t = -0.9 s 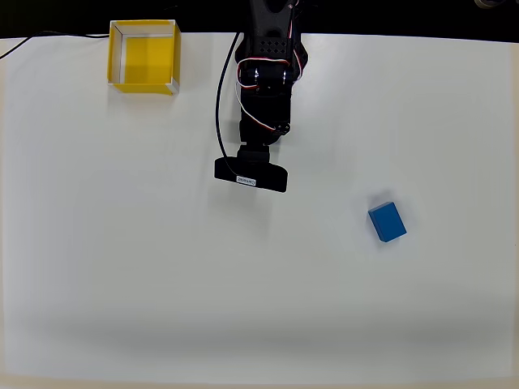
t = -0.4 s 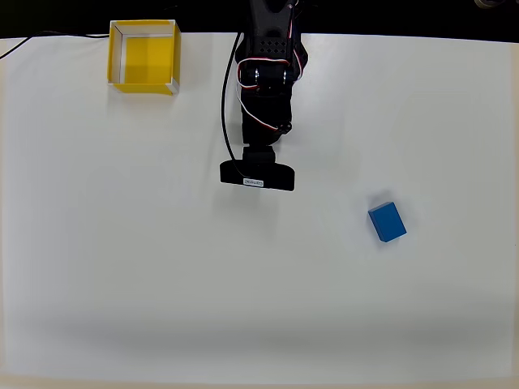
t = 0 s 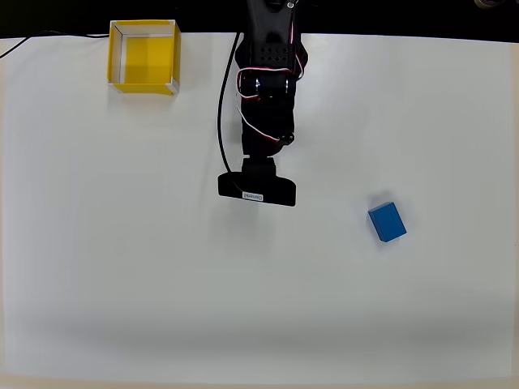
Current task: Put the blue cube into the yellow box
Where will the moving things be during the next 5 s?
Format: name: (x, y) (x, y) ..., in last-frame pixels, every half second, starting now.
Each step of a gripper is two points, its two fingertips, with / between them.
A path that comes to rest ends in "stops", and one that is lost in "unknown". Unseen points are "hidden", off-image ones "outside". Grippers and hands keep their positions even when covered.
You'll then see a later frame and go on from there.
blue cube: (387, 222) (387, 222) (387, 222) (387, 222) (387, 222) (387, 222) (386, 223) (339, 222) (222, 218) (105, 215) (60, 163)
gripper: (263, 158)/(263, 158) (282, 212)/(324, 215) (334, 219)/(379, 221) (359, 228)/(402, 225) (363, 225)/(403, 220) (369, 224)/(404, 217) (374, 224)/(394, 219) (368, 224)/(387, 219) (284, 299)/(308, 300) (103, 258)/(122, 274) (23, 115)/(29, 138)

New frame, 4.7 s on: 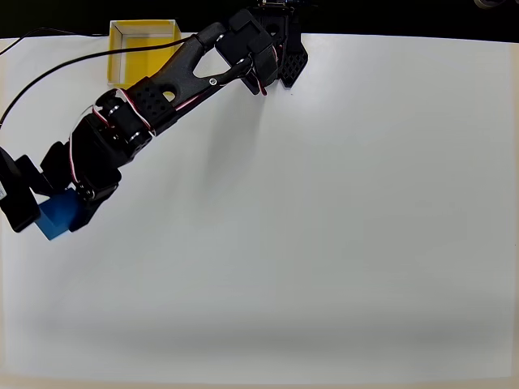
blue cube: (58, 214) (62, 129) (70, 54) (108, 43) (122, 49) (142, 59) (142, 66) stops
gripper: (48, 202)/(62, 222) (33, 75)/(35, 99) (79, 45)/(78, 67) (111, 36)/(107, 57) (128, 43)/(124, 64) (146, 51)/(143, 71) (147, 47)/(143, 79) (131, 22)/(127, 58) (141, 100)/(162, 136) (254, 172)/(293, 176) (266, 155)/(268, 155)

